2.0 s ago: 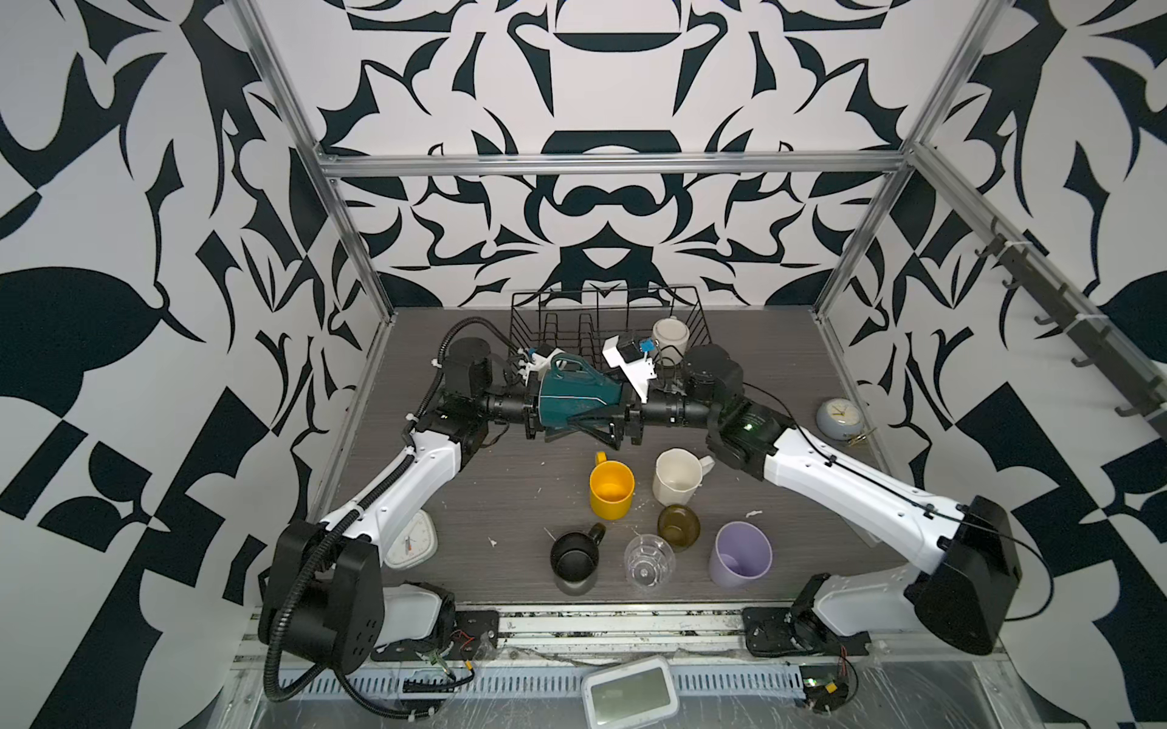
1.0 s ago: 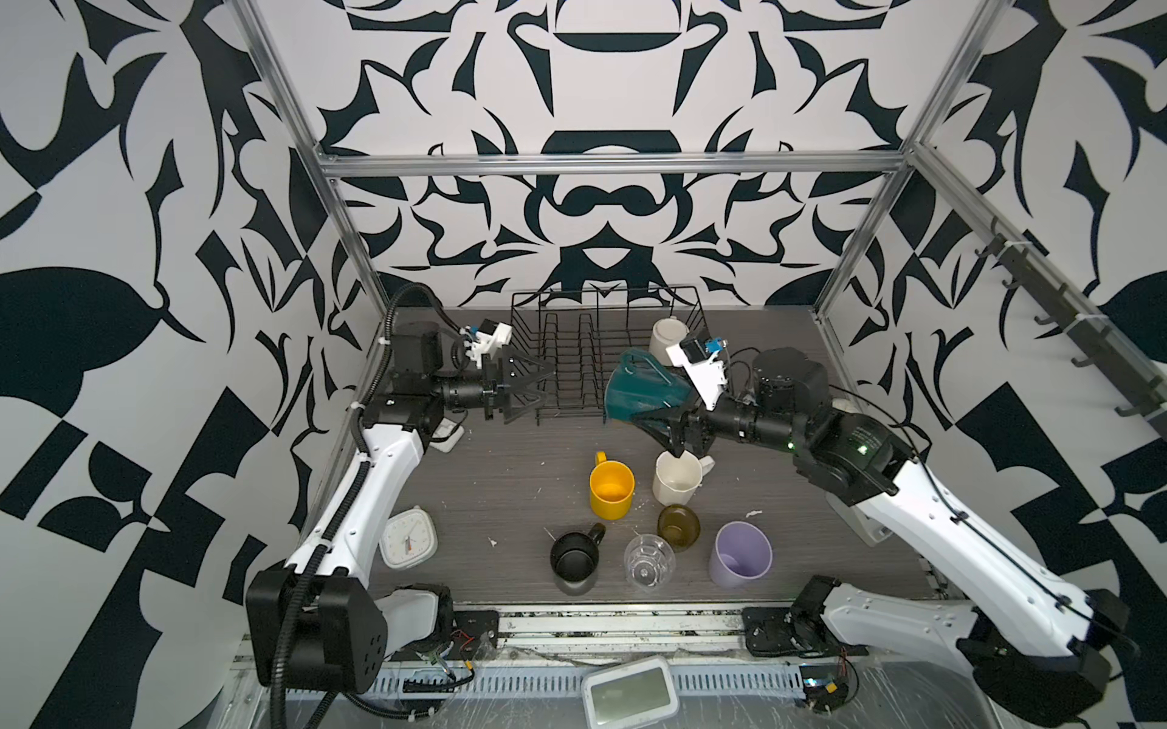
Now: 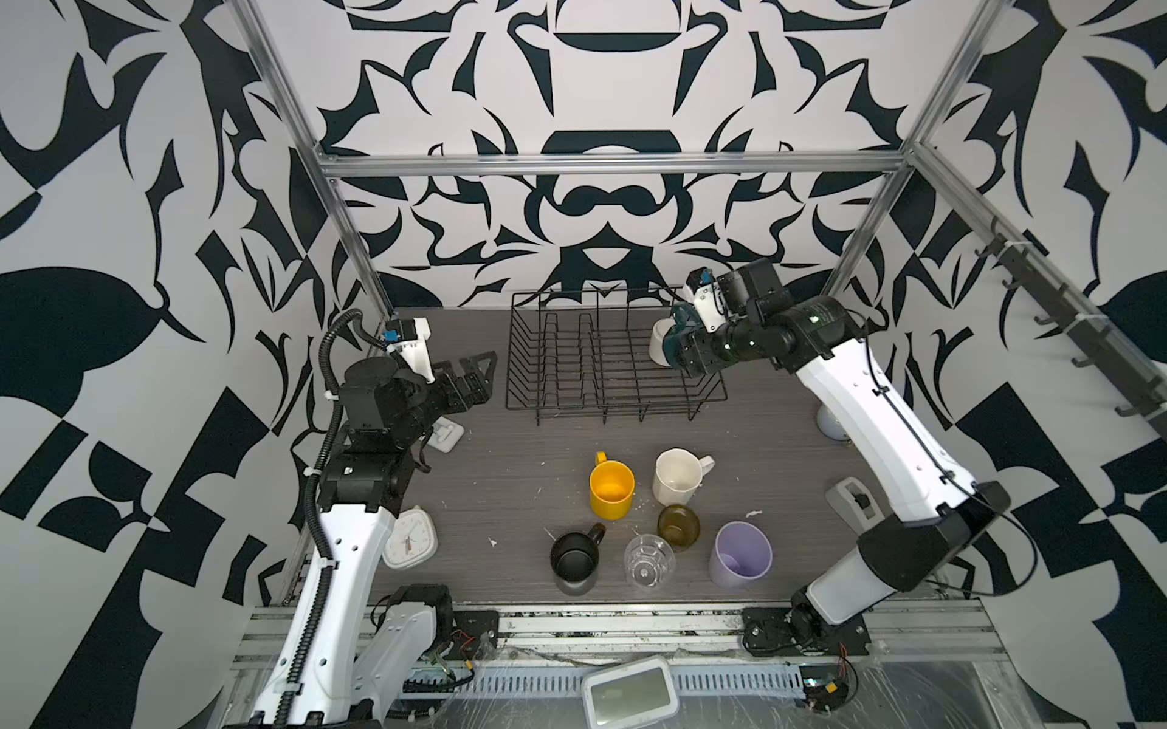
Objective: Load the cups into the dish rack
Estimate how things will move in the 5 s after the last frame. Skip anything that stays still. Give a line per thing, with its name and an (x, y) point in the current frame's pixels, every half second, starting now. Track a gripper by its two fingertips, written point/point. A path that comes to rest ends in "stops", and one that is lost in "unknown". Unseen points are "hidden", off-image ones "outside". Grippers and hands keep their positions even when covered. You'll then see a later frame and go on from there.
teal mug: (686, 337) (671, 348) (669, 363) (669, 368) (669, 375) (669, 379) stops
robot's right gripper: (676, 356)/(713, 340) (661, 362)/(695, 343) (655, 375)/(685, 355) (658, 378)/(687, 357) (657, 386)/(684, 365) (657, 390)/(683, 370) (657, 395)/(682, 374) (655, 395)/(681, 376) (655, 395)/(681, 376) (654, 395)/(686, 372) (652, 371)/(689, 352)

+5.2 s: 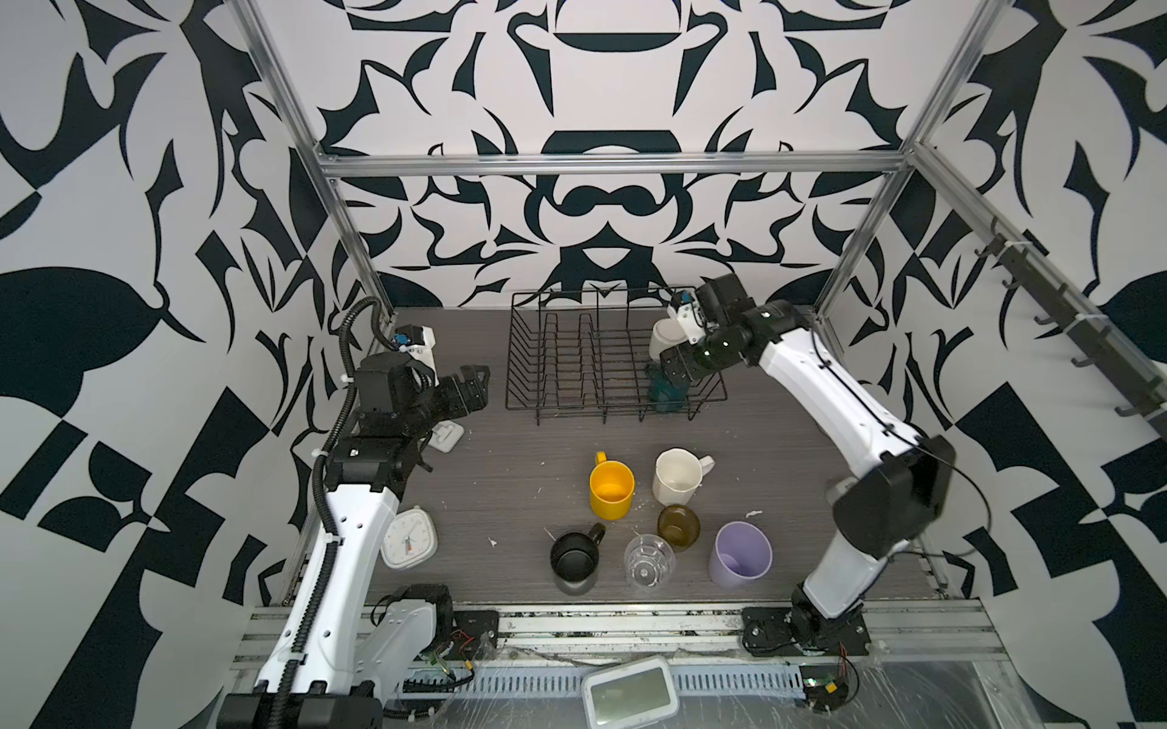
black mug: (576, 558) (576, 558) (576, 558) (576, 558) (576, 558) (577, 557) (578, 555) (563, 530) (552, 458) (578, 417) (591, 417)
robot's left gripper: (444, 381)/(486, 371) (492, 408)/(528, 402) (516, 505)/(549, 499) (528, 548)/(562, 545) (545, 556)/(572, 554) (553, 554)/(569, 552) (553, 556)/(557, 555) (532, 531)/(535, 531) (522, 460)/(525, 460) (555, 425)/(557, 424) (571, 423)/(572, 422)
robot's right gripper: (663, 373)/(703, 357) (686, 398)/(729, 391) (687, 398)/(730, 391) (688, 406)/(731, 399) (688, 410)/(730, 404) (690, 415)/(732, 408) (691, 417)/(732, 410) (686, 414)/(725, 408) (673, 395)/(699, 386) (658, 404)/(669, 394) (625, 417)/(632, 401)

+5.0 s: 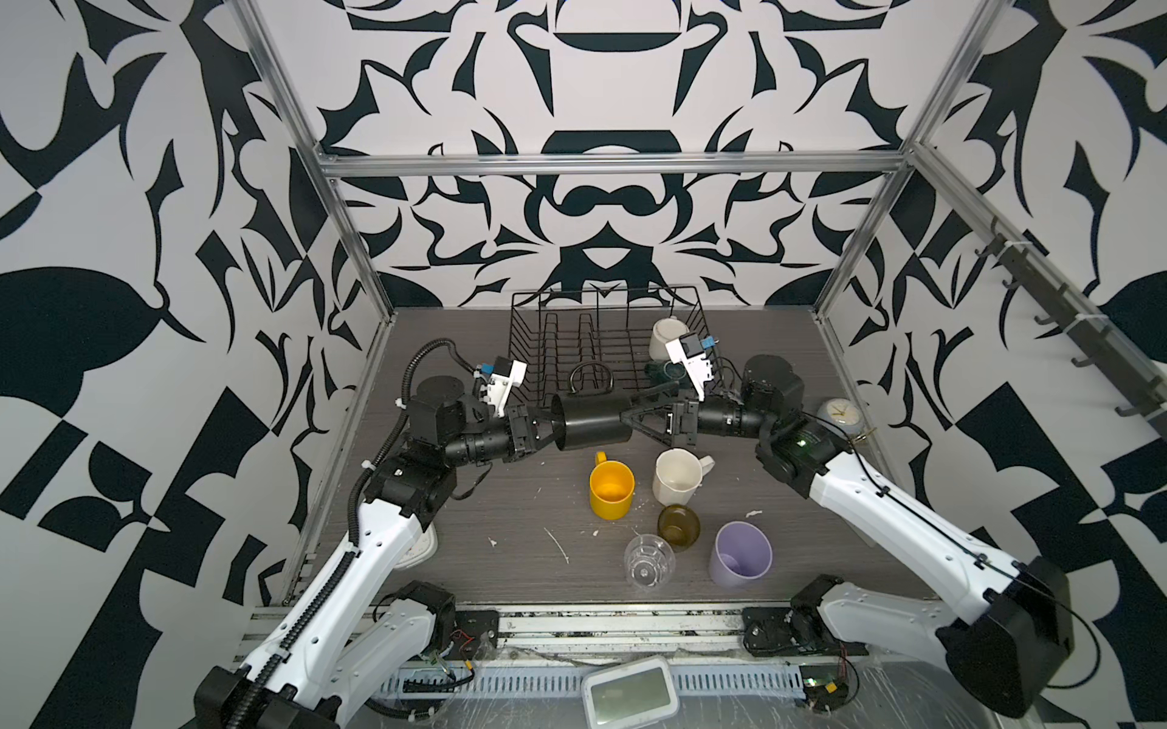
robot's left gripper: (571, 423)/(572, 422) (577, 423)/(578, 422) (577, 421)/(578, 420) (577, 415)/(577, 414) (583, 418)/(583, 417) (586, 418)/(586, 417) (588, 411)/(588, 409) stops
robot's right gripper: (625, 417)/(632, 401) (607, 422)/(612, 402) (596, 419)/(601, 398) (590, 413)/(595, 390) (590, 419)/(595, 396) (590, 423)/(594, 398) (588, 418)/(594, 390) (582, 426)/(589, 395) (582, 424)/(588, 395) (582, 423)/(589, 395) (592, 419)/(607, 394)

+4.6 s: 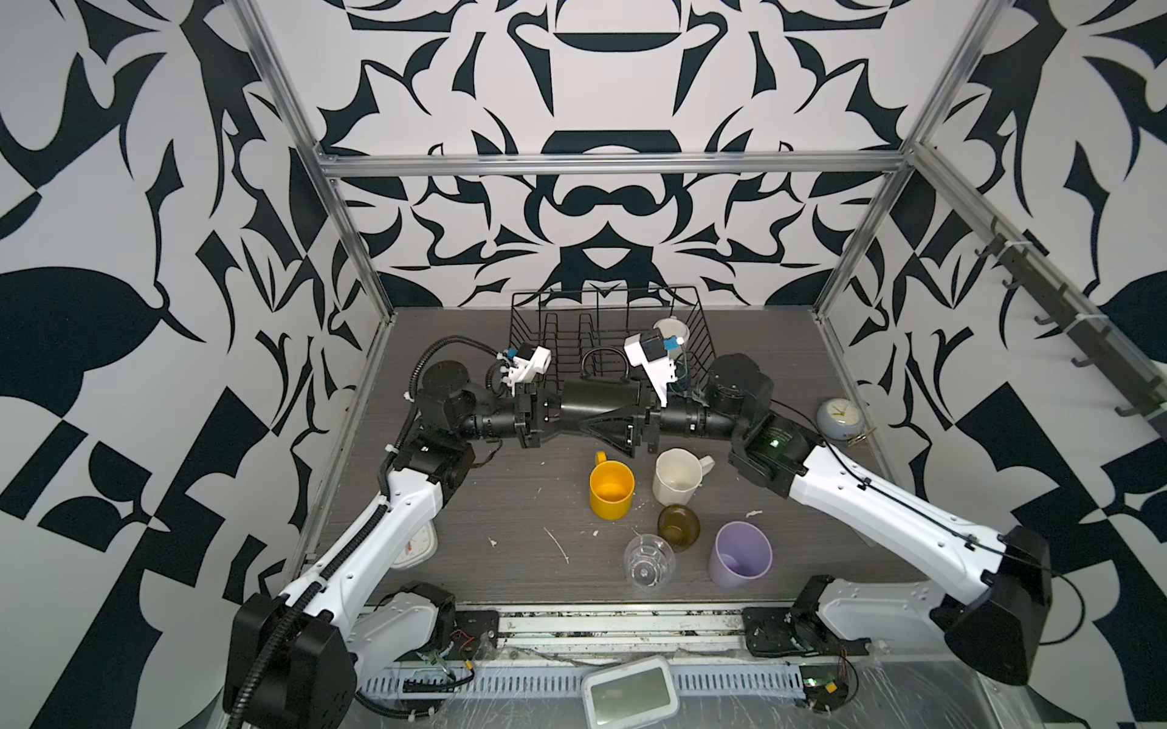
black mug: (598, 403) (609, 406) (638, 370) (634, 356) (638, 330) (630, 331) (624, 343) (619, 354) (616, 364) stops
robot's left gripper: (591, 412)/(591, 410) (589, 415)/(590, 402) (531, 400)/(547, 380) (452, 376)/(491, 359) (415, 357)/(464, 345) stops
robot's right gripper: (583, 423)/(591, 394) (594, 418)/(611, 394) (619, 385)/(649, 363) (617, 370)/(654, 351) (624, 328)/(661, 315) (616, 341)/(649, 330) (610, 351)/(641, 340) (604, 363)/(634, 350) (601, 377)/(629, 361) stops

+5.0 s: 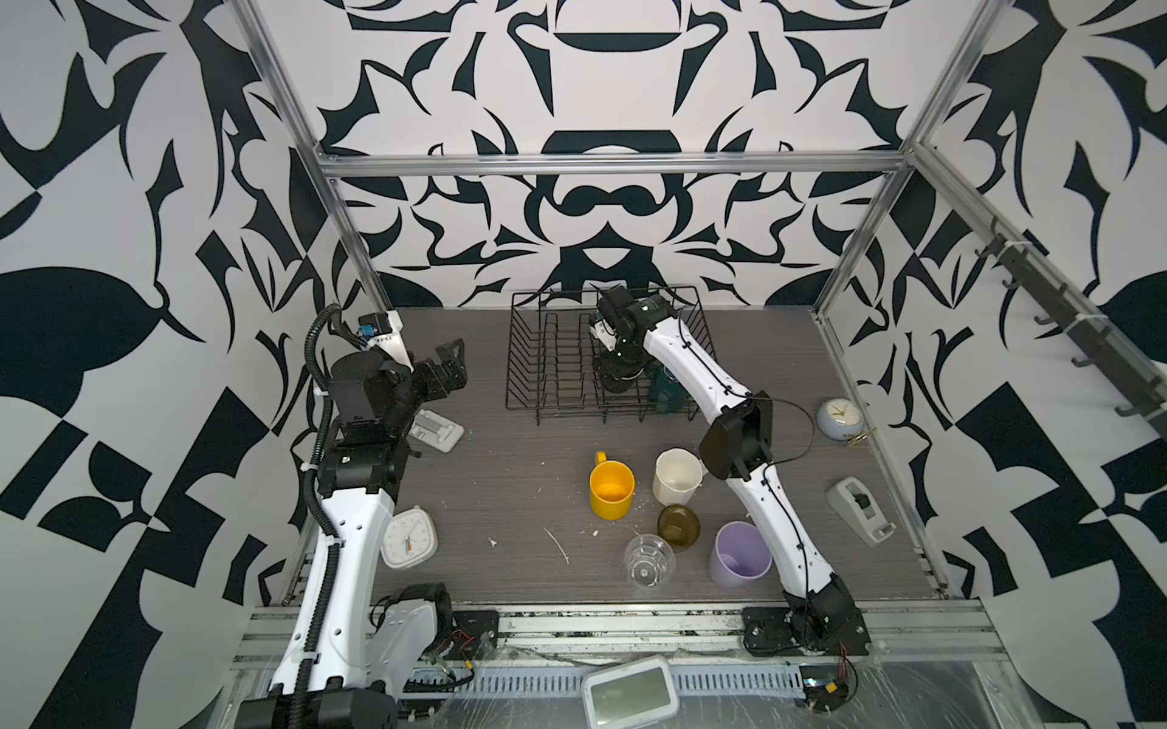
robot's left gripper: (412, 354)/(459, 343) (412, 354)/(459, 342) (411, 354)/(459, 342) (411, 354)/(458, 342) (412, 357)/(459, 345) (410, 358)/(457, 345) (426, 373)/(467, 357) (486, 397)/(525, 385) (564, 424)/(602, 425) (619, 443)/(654, 451) (633, 458)/(668, 468)
robot's right gripper: (603, 382)/(631, 365) (603, 382)/(630, 365) (602, 382)/(630, 365) (601, 381)/(630, 362) (598, 359)/(630, 341) (628, 363)/(667, 349) (685, 399)/(728, 391) (705, 410)/(747, 408) (711, 412)/(752, 412) (717, 415)/(758, 415) (721, 432)/(757, 431)

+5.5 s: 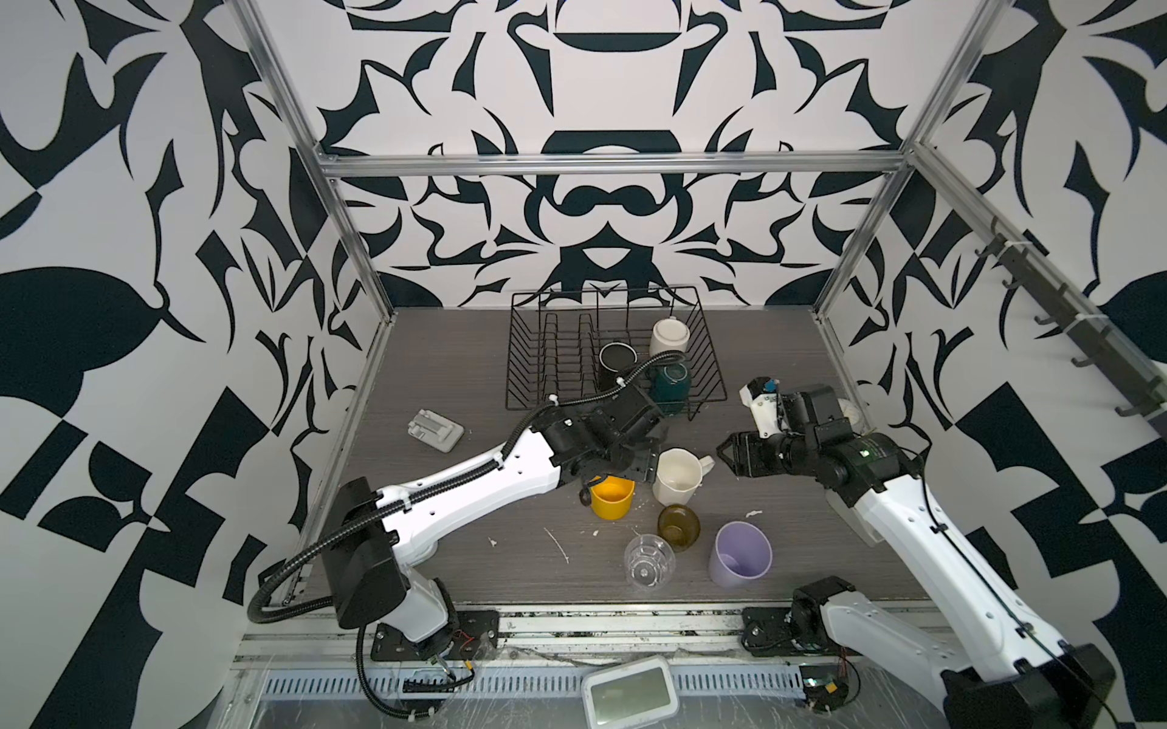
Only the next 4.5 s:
cream white mug: (680, 476) (680, 476) (680, 476) (680, 476) (675, 470) (672, 463) (675, 437) (672, 410) (654, 389) (633, 383)
robot's left gripper: (615, 450)/(654, 458) (536, 420)/(589, 420) (501, 417)/(554, 411) (495, 417)/(548, 410) (487, 418)/(540, 411) (476, 416)/(530, 408) (464, 410)/(516, 398) (495, 395)/(539, 393) (533, 392)/(570, 420) (561, 388)/(587, 435)
robot's right gripper: (717, 451)/(743, 449) (694, 468)/(717, 461) (685, 454)/(705, 447) (676, 458)/(689, 451) (677, 455)/(681, 452) (682, 449)/(684, 448) (691, 423)/(693, 422) (700, 402)/(701, 401) (680, 380)/(681, 381) (662, 377)/(663, 377)

